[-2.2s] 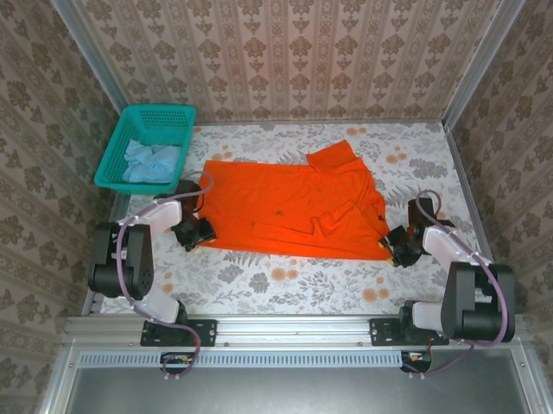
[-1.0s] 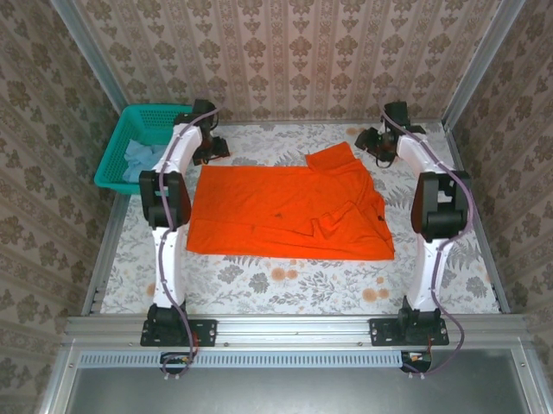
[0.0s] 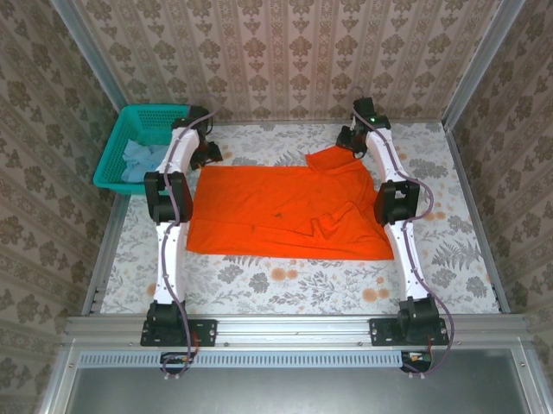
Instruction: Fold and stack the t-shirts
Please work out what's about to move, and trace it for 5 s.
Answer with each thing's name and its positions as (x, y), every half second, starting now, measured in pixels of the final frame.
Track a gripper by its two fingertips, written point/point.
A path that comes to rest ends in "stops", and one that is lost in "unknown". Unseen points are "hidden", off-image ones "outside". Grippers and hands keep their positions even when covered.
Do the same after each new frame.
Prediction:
robot's left gripper: (202, 168)/(216, 163) (203, 168)/(216, 164) (207, 166)/(210, 166) (218, 171)/(218, 171) (211, 163)/(211, 163) (201, 165)/(201, 165) (202, 167)/(202, 167) (206, 163)/(206, 163) (207, 166)/(207, 166) stops
robot's right gripper: (340, 145)/(346, 147) (344, 148)/(344, 149) (345, 134)/(345, 134) (346, 137)/(347, 137) (350, 156)/(351, 156) (355, 175)/(355, 176) (370, 164)/(373, 166) (358, 160)/(365, 164) (356, 170)/(364, 174) (359, 176)/(368, 180) (360, 177)/(368, 181)

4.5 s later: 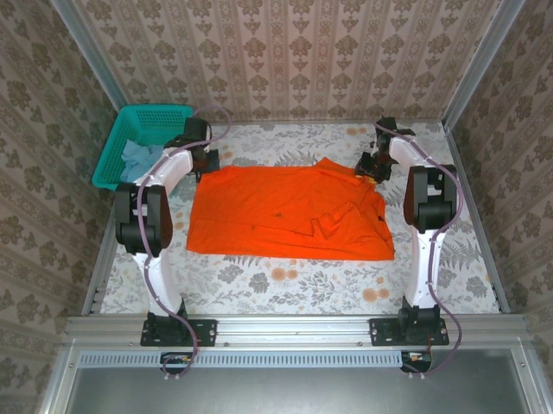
robot's left gripper: (209, 167)/(209, 167) (209, 167)/(209, 167) (210, 167)/(210, 167) (210, 168)/(210, 168) (210, 168)/(210, 168) (211, 168)/(211, 168) (210, 167)/(210, 167) (209, 166)/(209, 166) (207, 165)/(207, 165) (205, 171)/(205, 171) (194, 171)/(194, 171)
robot's right gripper: (359, 176)/(368, 180) (360, 177)/(368, 181) (360, 175)/(366, 178) (359, 178)/(365, 181) (361, 180)/(362, 180) (361, 179)/(362, 179) (362, 172)/(363, 172) (361, 170)/(363, 171) (361, 166)/(361, 166) (355, 158)/(355, 158) (361, 182)/(361, 182)

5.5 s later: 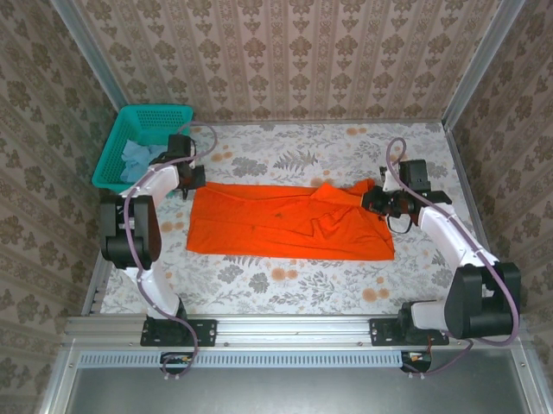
orange t-shirt: (290, 221) (289, 222) (289, 222) (291, 220) (305, 216) stops
robot's left gripper: (195, 182)/(195, 182) (183, 187)/(195, 185) (216, 170)/(222, 170) (205, 186)/(210, 186) (198, 185)/(205, 184) (241, 167)/(251, 167) (264, 189)/(275, 188) (263, 189)/(274, 188) (263, 189)/(274, 188) (262, 188)/(273, 188) (273, 182)/(288, 179)
robot's right gripper: (362, 202)/(363, 202) (368, 224)/(378, 231) (363, 188)/(366, 190) (364, 192)/(368, 195) (372, 179)/(382, 191) (350, 178)/(361, 186) (337, 185)/(349, 189) (337, 191)/(342, 192) (334, 201)/(337, 202) (331, 211)/(345, 219) (373, 213)/(383, 225)

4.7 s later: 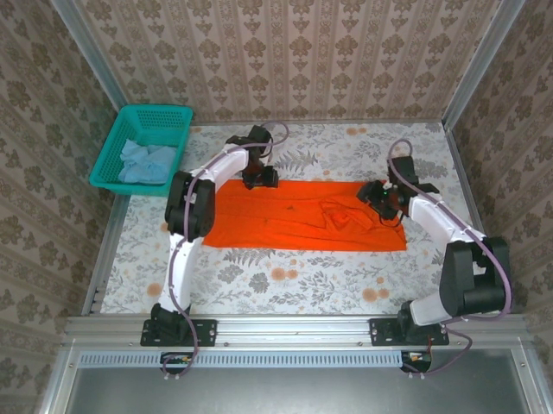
robot's left gripper: (260, 187)/(272, 187) (301, 187)/(314, 179) (322, 207)/(332, 199) (326, 212)/(336, 205) (328, 212)/(332, 209) (330, 210)/(330, 210) (320, 208)/(320, 208) (316, 214)/(317, 213) (291, 202)/(299, 199) (234, 194)/(242, 190) (231, 194)/(241, 190)
robot's right gripper: (359, 197)/(371, 208) (371, 214)/(381, 225) (369, 219)/(378, 230) (369, 221)/(375, 228) (369, 222)/(372, 225) (367, 222)/(368, 222) (364, 222)/(365, 223) (356, 223)/(366, 229) (355, 218)/(357, 220) (354, 227)/(362, 233) (365, 196)/(372, 204)

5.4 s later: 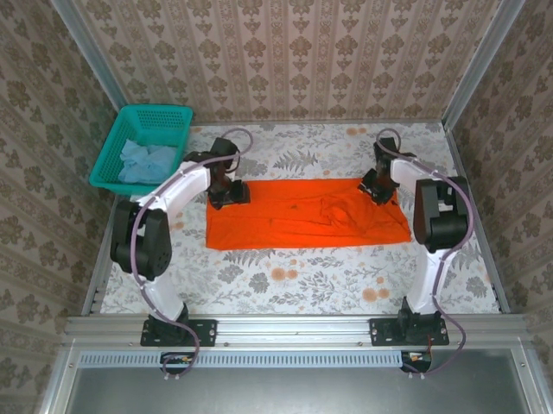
orange t-shirt: (307, 214) (298, 197) (296, 191) (304, 197) (315, 202) (317, 203) (317, 203) (316, 203) (288, 206) (276, 204) (278, 202)
robot's left gripper: (229, 204)/(244, 202) (228, 228)/(244, 229) (251, 240)/(265, 245) (287, 247)/(299, 254) (341, 258)/(356, 271) (323, 193)/(339, 200) (300, 166)/(312, 164) (300, 175)/(312, 171) (264, 181)/(277, 175) (260, 174)/(274, 166) (255, 165)/(274, 155)
robot's right gripper: (363, 193)/(372, 200) (321, 140)/(335, 147) (328, 122)/(346, 128) (393, 117)/(412, 128) (415, 130)/(436, 141) (395, 190)/(410, 201) (362, 174)/(371, 181) (343, 161)/(355, 167) (303, 162)/(317, 164) (296, 150)/(313, 155) (330, 100)/(352, 105)

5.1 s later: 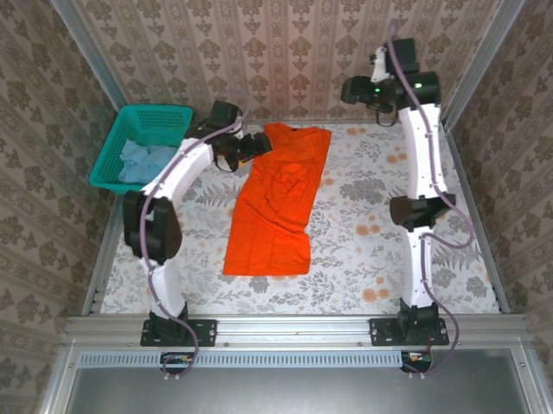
orange t-shirt: (278, 202) (278, 202) (278, 202) (282, 205) (289, 211) (295, 217) (295, 217) (295, 216) (296, 216) (294, 192) (293, 185)
robot's left gripper: (248, 162)/(268, 151) (224, 222)/(241, 216) (229, 260)/(241, 256) (235, 266)/(246, 263) (254, 282)/(264, 281) (246, 281)/(262, 280) (245, 294)/(257, 291) (248, 295)/(254, 293) (261, 282)/(261, 282) (263, 218)/(263, 218) (257, 193)/(257, 193)
robot's right gripper: (346, 96)/(368, 102) (356, 169)/(379, 173) (310, 263)/(321, 265) (303, 267)/(308, 268) (324, 284)/(324, 284) (331, 287)/(339, 291) (334, 289)/(340, 292) (337, 291)/(338, 292) (335, 286)/(336, 286) (331, 219)/(332, 219) (324, 188)/(324, 189)

